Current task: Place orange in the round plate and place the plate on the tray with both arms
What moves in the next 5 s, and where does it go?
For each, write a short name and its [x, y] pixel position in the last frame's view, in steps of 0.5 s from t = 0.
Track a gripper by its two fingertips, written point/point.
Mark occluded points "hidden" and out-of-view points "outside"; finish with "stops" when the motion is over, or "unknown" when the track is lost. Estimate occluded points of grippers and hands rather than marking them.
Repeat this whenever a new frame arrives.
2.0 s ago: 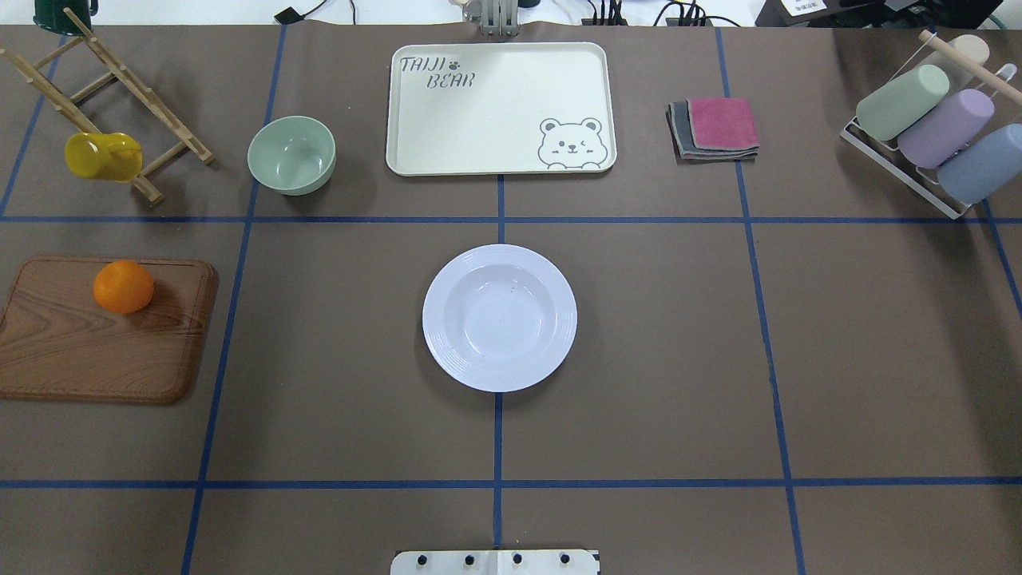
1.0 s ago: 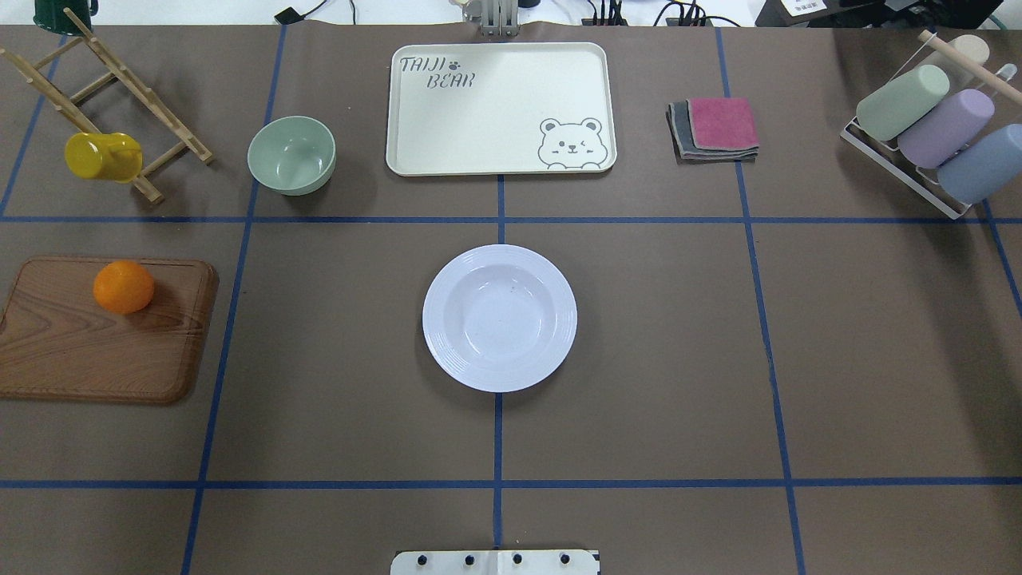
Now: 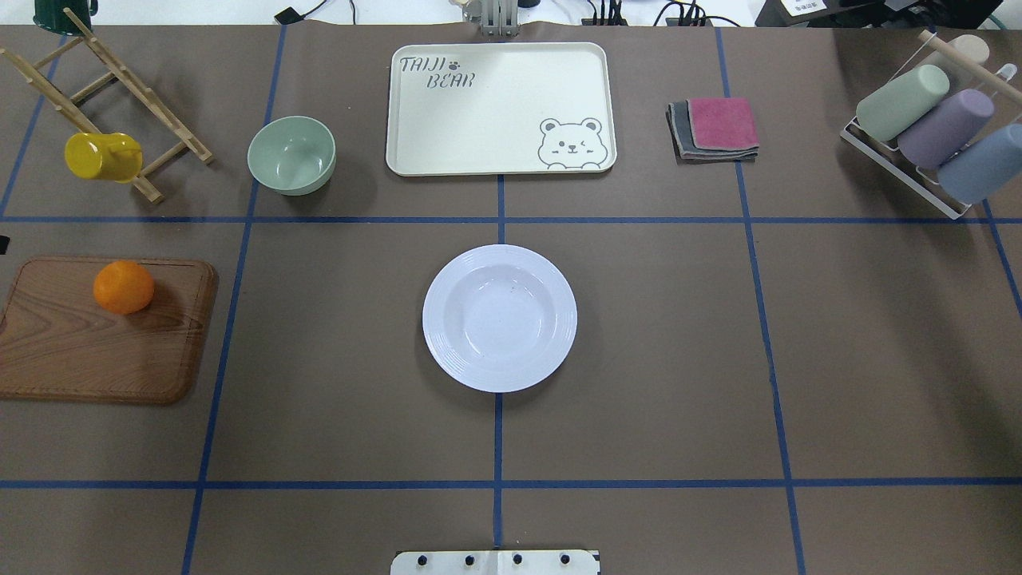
orange: [123, 287] [123, 287] [123, 287] [123, 287] [131, 280] [150, 268] [232, 255] [362, 270] [425, 296] [488, 322] [495, 327]
robot's left gripper: outside/[3, 246] [66, 255]/[121, 269] [99, 272]/[151, 287] [104, 282]/[153, 297] [117, 278]/[159, 291] [131, 267]/[175, 279] [214, 253]/[263, 259] [349, 272]/[403, 272] [452, 301]/[504, 301] [474, 325]/[526, 326] [469, 314]/[529, 316]

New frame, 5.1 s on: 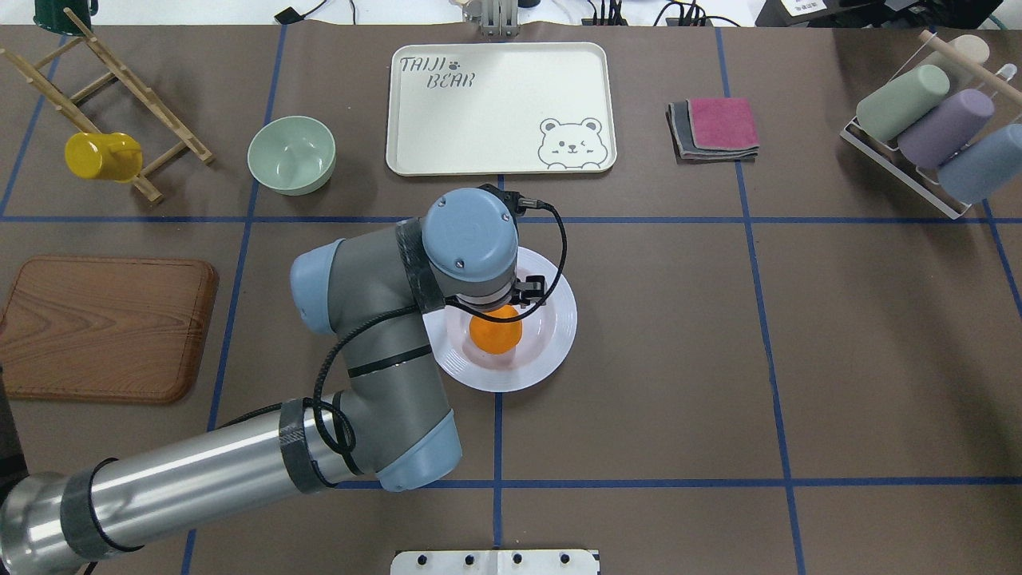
robot's left gripper: [458, 297]/[519, 301] [295, 198]/[362, 224] outside/[49, 155] outside outside outside outside stops
robot's right gripper: outside [1020, 202]/outside [947, 200]/[992, 226] [875, 207]/[906, 246] [751, 252]/[776, 294] [678, 340]/[699, 379] [621, 357]/[640, 396] [581, 357]/[602, 392] [560, 355]/[578, 382] [541, 342]/[556, 367] [540, 336]/[546, 347]

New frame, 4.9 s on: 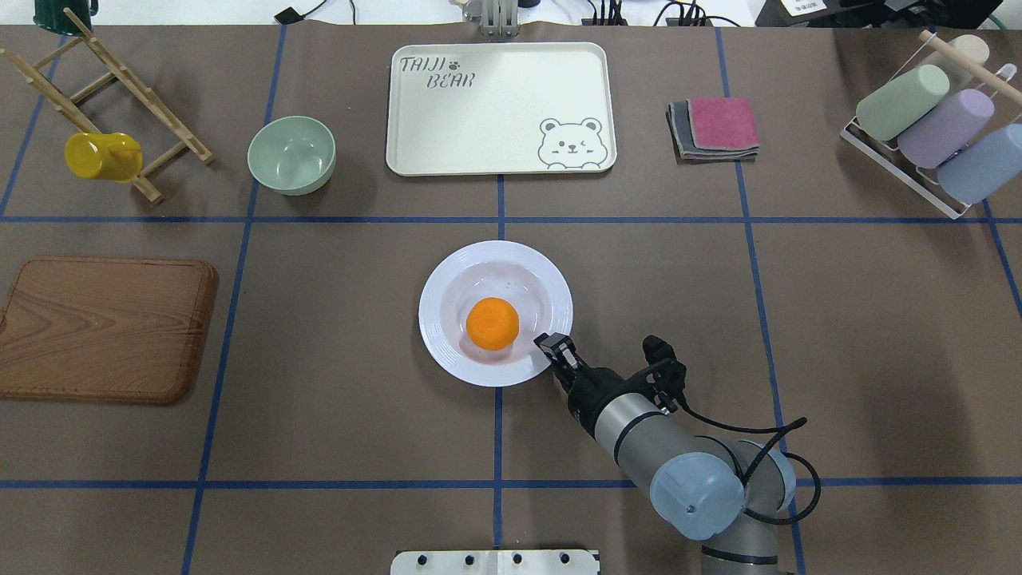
orange: [492, 323] [486, 290] [482, 238] [494, 174] [533, 115] [518, 69] [520, 69] [525, 77] [527, 120] [529, 112] [521, 113]
round white plate: [495, 313] [490, 291] [485, 257] [493, 203] [516, 136] [517, 92] [519, 94] [520, 104] stops
robot's right gripper: [539, 337]/[548, 353] [540, 327]/[544, 333] [537, 285]/[538, 287] [551, 228]/[551, 230] [561, 159]/[561, 161] [550, 109]/[551, 111] [553, 108]/[554, 118] [531, 95]/[551, 144] [549, 96]/[596, 132] [712, 80]/[776, 86] [940, 102]/[1009, 86]

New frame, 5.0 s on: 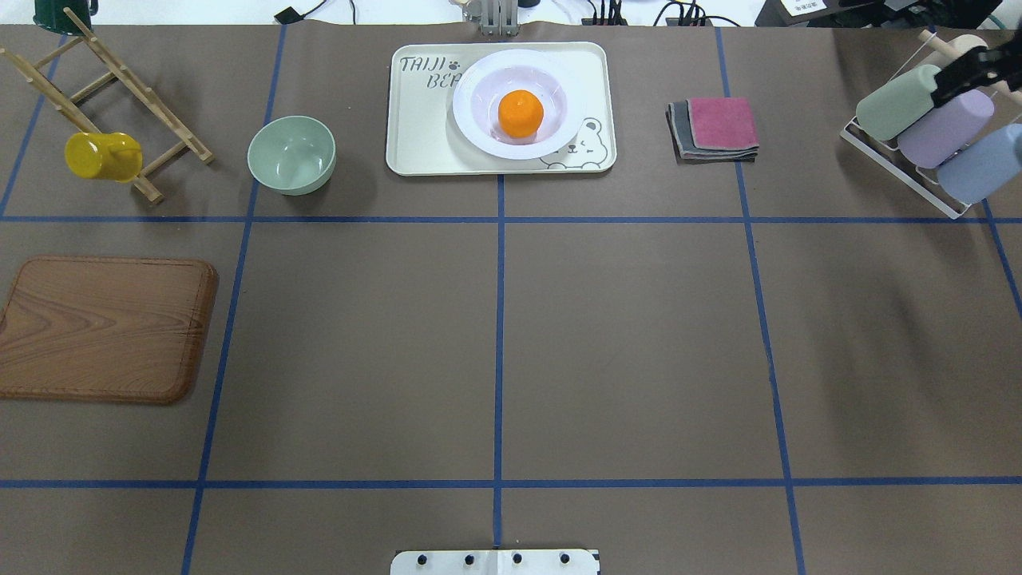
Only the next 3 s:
robot's right gripper: [940, 102]/[1009, 86] outside outside outside outside stops

